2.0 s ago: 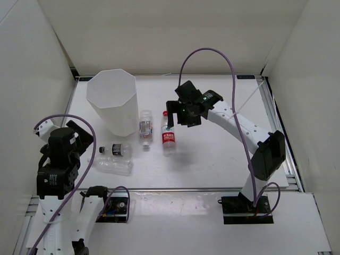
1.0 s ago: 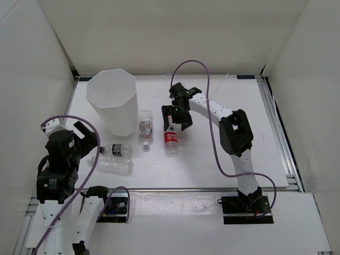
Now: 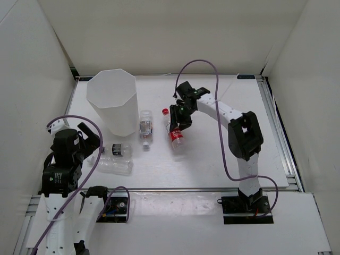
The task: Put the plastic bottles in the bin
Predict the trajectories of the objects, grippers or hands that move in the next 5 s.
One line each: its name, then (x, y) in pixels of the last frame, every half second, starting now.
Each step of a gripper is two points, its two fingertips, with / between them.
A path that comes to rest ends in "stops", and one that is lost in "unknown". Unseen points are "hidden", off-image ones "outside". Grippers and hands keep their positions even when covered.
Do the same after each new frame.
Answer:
red-label bottle with red cap: (174, 132) (160, 68) (128, 54) (112, 66) (115, 100) (111, 112) hidden hidden hidden hidden hidden
clear bottle with printed label and white cap: (146, 129) (146, 129) (146, 129) (146, 129) (146, 129) (146, 129) (146, 129) (147, 129) (152, 131) (155, 131) (155, 131)
robot's left gripper: (80, 149)/(97, 136) (80, 148)/(97, 136) (80, 146)/(99, 136) (78, 143)/(99, 134) (79, 146)/(99, 137) (81, 152)/(100, 142) (83, 156)/(99, 143) (81, 156)/(97, 143) (81, 160)/(97, 146) (86, 164)/(99, 149) (91, 163)/(104, 148)
robot's right gripper: (171, 131)/(178, 131) (159, 73)/(166, 76) (128, 58)/(133, 61) (111, 72)/(118, 71) (116, 72)/(134, 68) (162, 99)/(178, 102) (148, 120)/(160, 126) (142, 122)/(153, 130) (150, 130)/(151, 132) (162, 113)/(162, 113) (150, 105)/(162, 109)

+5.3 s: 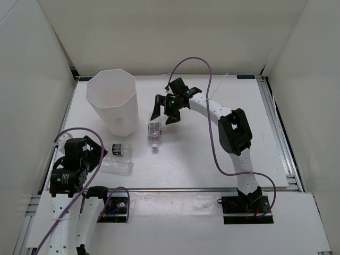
clear bottle with printed label and white cap: (155, 131) (157, 133) (160, 134) (163, 104) (139, 68) (113, 88) (110, 107) (110, 110) (110, 110) (110, 110) hidden
clear unlabelled bottle: (112, 165) (112, 165) (112, 165) (112, 165) (112, 165) (112, 165) (112, 165) (109, 166) (82, 133) (86, 92) (112, 98)
robot's left gripper: (89, 165)/(103, 150) (88, 168)/(102, 153) (87, 170)/(101, 155) (90, 170)/(103, 154) (95, 171)/(109, 156) (96, 168)/(111, 155) (106, 174)/(116, 158) (108, 173)/(115, 157) (96, 149)/(100, 136) (81, 87)/(89, 74) (73, 116)/(81, 98)
robot's right gripper: (151, 120)/(165, 124) (147, 125)/(162, 127) (154, 129)/(164, 131) (160, 106)/(170, 109) (133, 48)/(142, 49) (103, 77)/(119, 68) (145, 48)/(167, 44) (158, 74)/(180, 67) (165, 86)/(186, 79) (166, 91)/(187, 86) (187, 100)/(209, 96)

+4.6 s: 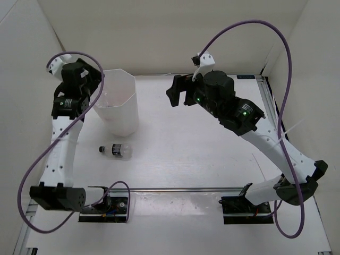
clear unlabelled bottle: (89, 86) (114, 100) stops
small black-label bottle with black cap: (116, 150) (116, 150) (116, 150) (117, 150) (124, 147) (130, 142) (131, 141) (131, 141) (131, 141) (133, 142) (136, 143)
robot's left gripper: (85, 88)/(98, 72) (77, 133)/(82, 115) (108, 156)/(111, 140) (111, 159)/(113, 143) (114, 155)/(116, 148) (114, 155)/(119, 144) (118, 167)/(120, 151) (115, 161)/(114, 145) (117, 156)/(117, 141) (117, 153)/(117, 146) (116, 154)/(116, 146)
robot's right gripper: (168, 91)/(189, 86) (189, 101)/(211, 98) (186, 107)/(207, 104) (193, 112)/(214, 109) (191, 116)/(212, 112) (183, 118)/(203, 114) (179, 120)/(199, 116) (183, 119)/(202, 114) (184, 119)/(204, 115) (187, 120)/(207, 116) (188, 121)/(207, 117)

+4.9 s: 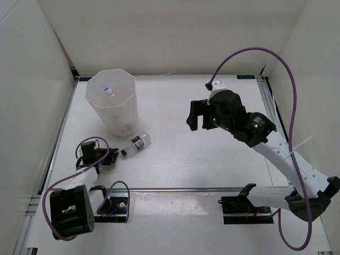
small black-label bottle with black cap: (137, 143) (133, 140) (131, 138) (131, 138) stops
robot's left gripper: (117, 153)/(116, 149) (116, 156)/(117, 142) (127, 149)/(127, 134) (134, 152)/(133, 135) (132, 149)/(132, 133) (131, 150)/(133, 135) (129, 149)/(131, 134) (133, 142)/(131, 128) (132, 142)/(129, 129) (131, 147)/(129, 140) (126, 154)/(123, 140)
robot's right gripper: (188, 120)/(207, 116) (187, 125)/(207, 122) (189, 124)/(208, 125) (197, 126)/(215, 128) (202, 132)/(220, 134) (199, 135)/(217, 137) (198, 136)/(216, 138) (198, 138)/(216, 139) (198, 139)/(216, 140) (198, 143)/(215, 145) (192, 143)/(209, 146)

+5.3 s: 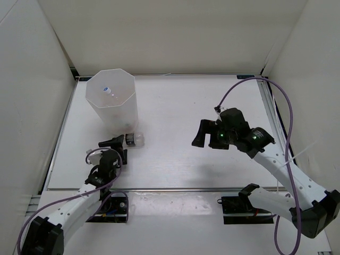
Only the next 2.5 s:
small black-label bottle with black cap: (129, 140) (129, 140) (129, 141) (121, 136) (109, 99) (105, 79)
robot's left gripper: (125, 149)/(122, 136) (126, 148)/(127, 134) (130, 143)/(131, 135) (126, 147)/(126, 139) (107, 100)/(112, 93) (99, 74)/(114, 64)
robot's right gripper: (193, 143)/(209, 145) (197, 146)/(214, 146) (199, 143)/(217, 143) (195, 142)/(212, 142) (192, 140)/(208, 142) (190, 138)/(206, 140)

